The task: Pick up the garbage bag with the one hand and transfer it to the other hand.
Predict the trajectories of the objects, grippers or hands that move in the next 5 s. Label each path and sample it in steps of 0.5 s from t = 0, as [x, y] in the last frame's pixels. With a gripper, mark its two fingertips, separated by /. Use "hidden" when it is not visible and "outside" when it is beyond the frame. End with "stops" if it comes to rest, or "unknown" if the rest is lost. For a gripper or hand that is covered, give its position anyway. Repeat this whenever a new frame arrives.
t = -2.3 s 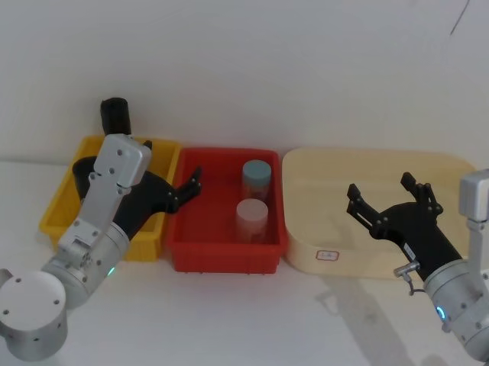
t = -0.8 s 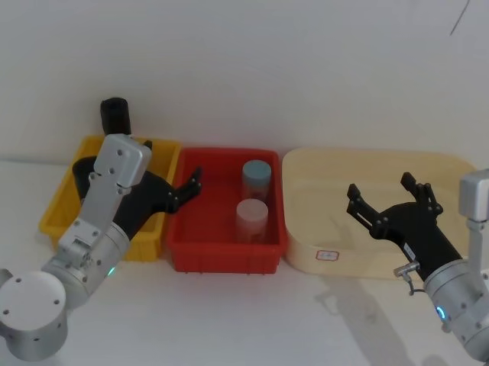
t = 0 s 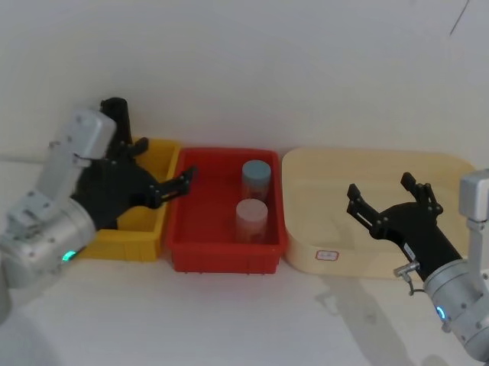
robot's left gripper: [158, 134]/[202, 163] [112, 145]/[155, 174] [82, 167]/[125, 192] [68, 177]/[112, 198] [62, 177]/[106, 193] [71, 167]/[115, 183] [93, 156]/[135, 173] [87, 156]/[131, 173] [93, 165]/[135, 181] [95, 173]/[137, 188] [92, 177]/[132, 191]

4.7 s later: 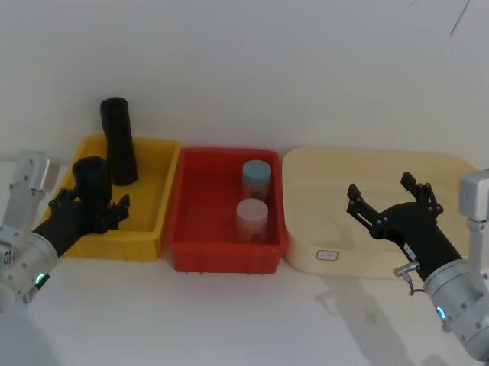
robot's left gripper: [92, 175]/[135, 190] [94, 178]/[128, 190] [100, 182]/[120, 189] stops
robot's right gripper: [350, 187]/[400, 175] [350, 187]/[400, 175] [350, 187]/[400, 175] [337, 180]/[385, 169] [296, 175]/[338, 162] [249, 187]/[286, 166] [225, 205]/[258, 179] [223, 213]/[254, 186] [230, 219]/[260, 193] [236, 222]/[263, 198] [241, 219]/[260, 202]

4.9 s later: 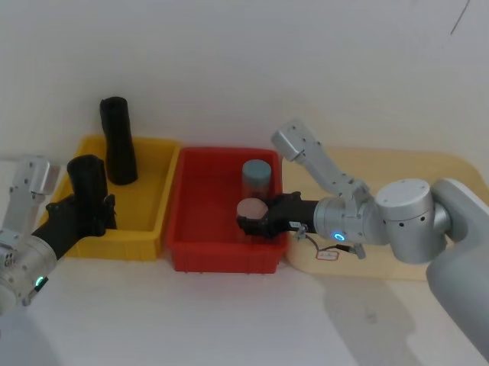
black garbage bag roll: [93, 195] [93, 195] [93, 195] [93, 195] [93, 195] [93, 195] [93, 195] [93, 195] [93, 192] [95, 166] [97, 142]
pink-lidded toothpick jar: [252, 221] [255, 215] [271, 185] [323, 145] [396, 134] [449, 143] [464, 155] [404, 195] [370, 215] stops
robot's left gripper: [101, 183]/[119, 189] [101, 183]/[119, 189] [101, 183]/[119, 189] [101, 183]/[119, 189] [101, 183]/[119, 189] [101, 183]/[119, 189] [101, 183]/[119, 189] [101, 183]/[119, 189] [101, 182]/[119, 188] [104, 146]/[123, 153] [108, 117]/[125, 125]
robot's right gripper: [241, 219]/[260, 202] [242, 217]/[261, 200] [256, 179]/[278, 162] [310, 138]/[337, 122] [389, 128]/[421, 115] [459, 138]/outside [456, 148]/outside [407, 166]/[444, 155] [388, 174]/[434, 158] [384, 175]/[430, 159] [383, 176]/[429, 160]

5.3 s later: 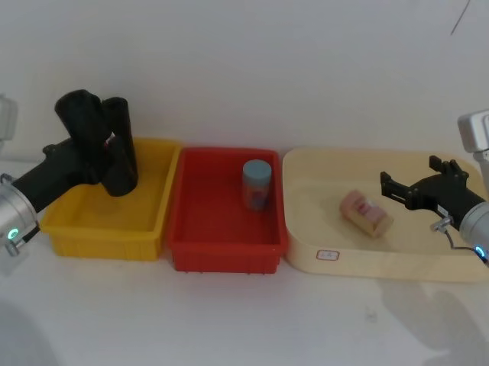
black garbage bag roll: [98, 142] [139, 143] [181, 144] [222, 146] [272, 150] [295, 154] [300, 155] stops
robot's left gripper: [112, 125]/[128, 132] [147, 137]/[160, 145] [195, 137]/[205, 148] [239, 132]/[246, 145] [295, 136]/[299, 152] [313, 142]/[317, 158] [319, 143]/[323, 160] stops
robot's right gripper: [382, 176]/[428, 160] [383, 153]/[432, 135] [380, 128]/[430, 106] [346, 136]/[391, 108] [314, 135]/[355, 103] [291, 129]/[331, 96] [286, 128]/[323, 98] [287, 128]/[322, 100] [283, 129]/[317, 101] [278, 130]/[312, 102] [272, 130]/[307, 101]

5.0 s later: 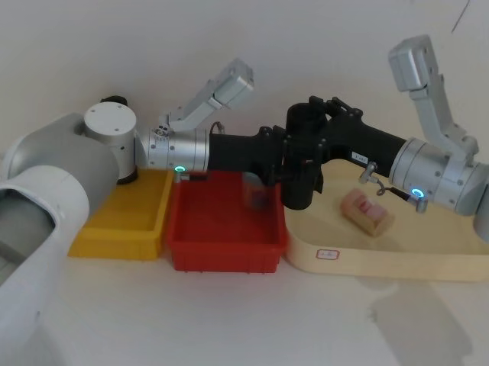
black garbage bag roll: [303, 156] [302, 156] [302, 156] [301, 156] [301, 156] [301, 156] [301, 157] [300, 157] [305, 157] [328, 156] [359, 146]
robot's left gripper: [321, 144]/[325, 160] [321, 144]/[325, 160] [321, 144]/[325, 160] [321, 144]/[325, 161] [321, 144]/[325, 161] [321, 144]/[325, 161] [321, 143]/[325, 161] [320, 135]/[327, 170] stops
robot's right gripper: [272, 130]/[307, 101] [264, 131]/[299, 103] [261, 131]/[296, 103] [265, 126]/[289, 106] [268, 123]/[285, 109] [268, 123]/[285, 109] [268, 123]/[285, 109] [268, 123]/[285, 109] [269, 123]/[285, 109] [290, 122]/[307, 108] [331, 110]/[349, 98]

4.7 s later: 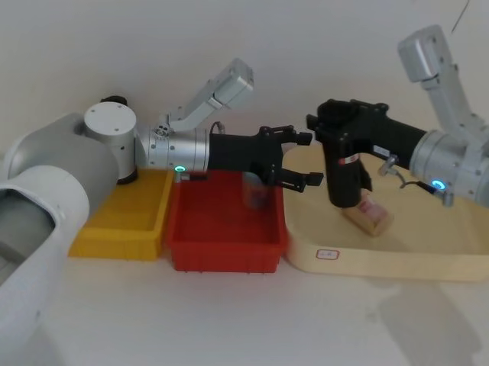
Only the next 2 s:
black garbage bag roll: [342, 153] [363, 151] [355, 181] [351, 189] [348, 194]
robot's right gripper: [310, 118]/[328, 105] [337, 103]/[355, 92] [337, 97]/[363, 81] [334, 98]/[370, 76] [334, 98]/[370, 75]

